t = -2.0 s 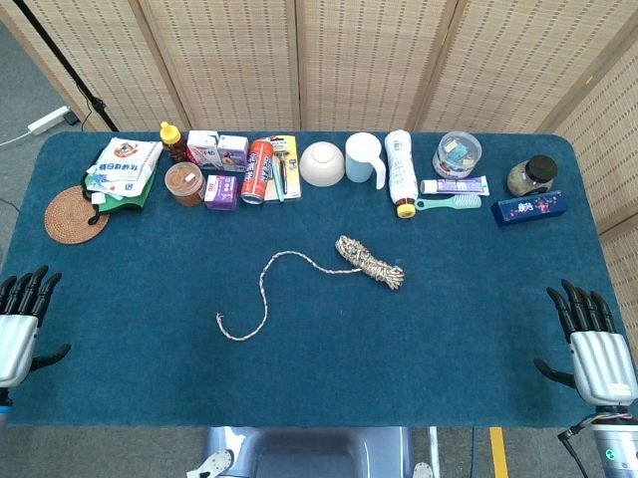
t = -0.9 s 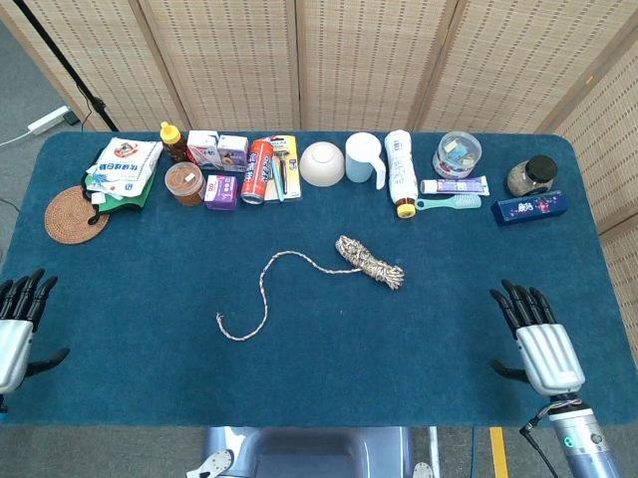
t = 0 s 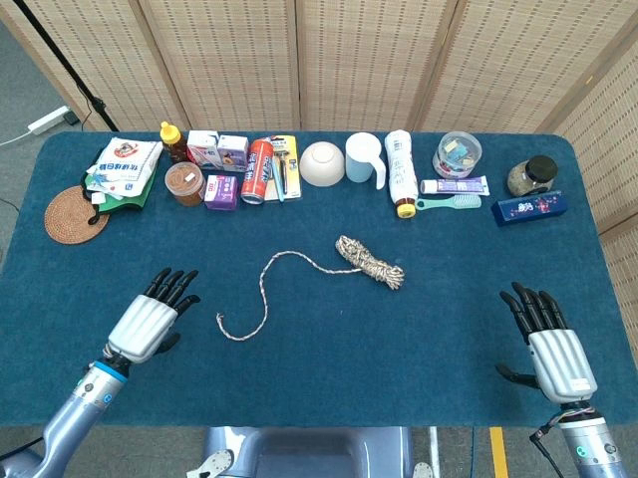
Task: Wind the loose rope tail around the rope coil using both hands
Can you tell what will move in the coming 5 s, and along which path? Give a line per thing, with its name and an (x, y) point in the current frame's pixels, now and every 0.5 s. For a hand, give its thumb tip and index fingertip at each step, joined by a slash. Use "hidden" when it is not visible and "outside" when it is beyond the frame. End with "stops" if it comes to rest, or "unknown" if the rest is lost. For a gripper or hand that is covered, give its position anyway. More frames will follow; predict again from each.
left robot hand: (178, 336)/(198, 299) (210, 335)/(228, 309) (216, 337)/(230, 317) (221, 332)/(230, 318) (224, 332)/(232, 319) (224, 331)/(232, 319) (222, 330)/(230, 318) (213, 318)/(220, 306) (198, 295)/(204, 288) (164, 261)/(169, 255) (153, 253)/(158, 247)
right robot hand: (497, 366)/(501, 293) (499, 363)/(504, 292) (498, 363)/(503, 292) (498, 364)/(503, 292) (498, 364)/(502, 292) (497, 364)/(502, 292) (497, 364)/(502, 292) (496, 365)/(500, 293) (475, 365)/(470, 294) (413, 330)/(396, 260) (383, 306)/(370, 240)

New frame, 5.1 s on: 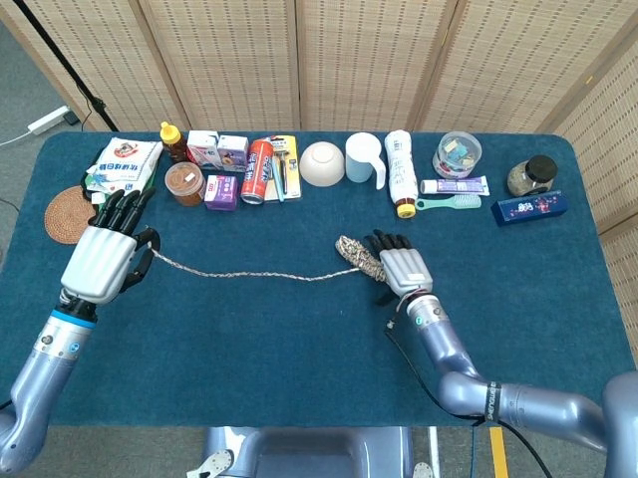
beige rope coil with loose tail: (359, 263) (359, 263) (359, 262) (348, 262) (327, 285) (317, 303) (303, 323) (291, 350) (285, 364) (275, 359) (278, 312)
left robot hand: (152, 252)/(157, 246) (145, 249)/(151, 244) (139, 247)/(145, 242) (141, 246)/(148, 241) (159, 237)/(166, 233) (184, 220)/(192, 216) (214, 196)/(222, 191) (252, 180)/(260, 176) (270, 185)/(277, 180) (263, 197)/(269, 191) (245, 213)/(250, 208)
right robot hand: (378, 302)/(367, 237) (378, 291)/(371, 238) (378, 286)/(374, 249) (375, 279)/(368, 249) (353, 301)/(346, 271) (341, 316)/(335, 288) (328, 335)/(320, 307) (317, 361)/(305, 333) (308, 375)/(297, 346) (296, 375)/(286, 346) (295, 334)/(292, 303)

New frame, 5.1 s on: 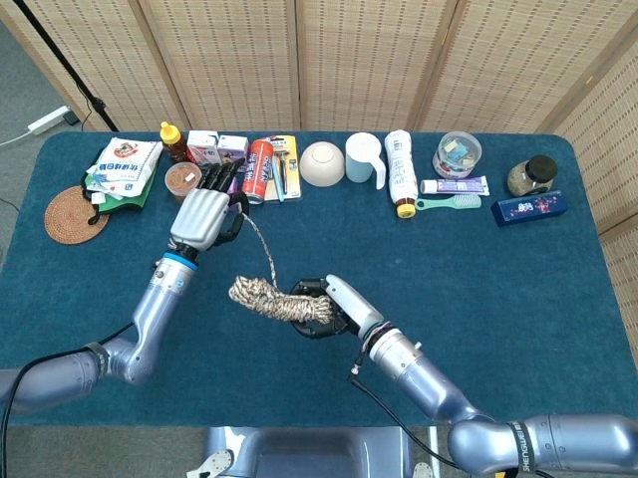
beige rope coil with loose tail: (279, 301) (293, 263) (308, 240) (315, 236) (307, 267) (300, 277) (291, 304) (282, 324) (279, 312) (285, 285) (300, 257)
left robot hand: (241, 216)/(246, 211) (246, 235)/(250, 230) (255, 255)/(261, 250) (263, 266)/(269, 262) (293, 271)/(300, 266) (305, 263)/(313, 258) (299, 235)/(306, 231) (279, 215)/(285, 211) (254, 215)/(260, 211) (232, 225)/(237, 220) (219, 239)/(224, 235)
right robot hand: (295, 325)/(294, 294) (304, 288)/(308, 260) (317, 264)/(322, 237) (324, 259)/(329, 234) (316, 286)/(318, 258) (311, 297)/(313, 269) (304, 322)/(305, 295) (295, 341)/(295, 313) (291, 330)/(293, 301) (298, 307)/(300, 277) (311, 282)/(315, 253)

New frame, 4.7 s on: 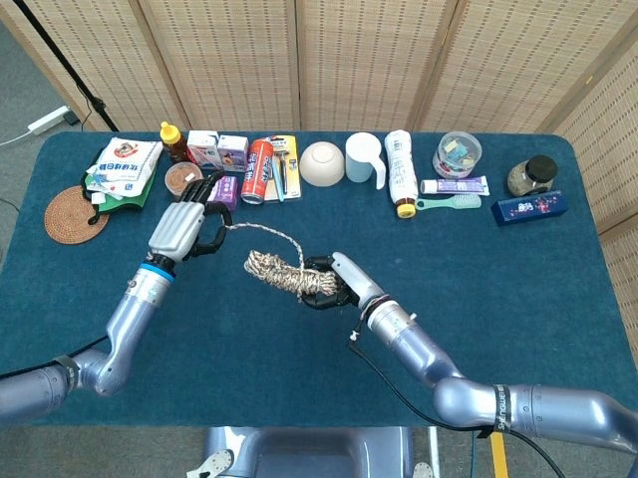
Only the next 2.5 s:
beige rope coil with loose tail: (289, 274) (304, 250) (306, 246) (302, 258) (298, 270) (294, 279)
left robot hand: (223, 229)/(229, 224) (220, 248)/(226, 243) (236, 267)/(242, 262) (251, 269)/(258, 264) (266, 271)/(273, 266) (278, 273)/(285, 268)
right robot hand: (303, 298)/(304, 267) (315, 275)/(320, 248) (317, 270)/(322, 244) (313, 281)/(317, 254) (308, 292)/(311, 265) (305, 301)/(307, 273)

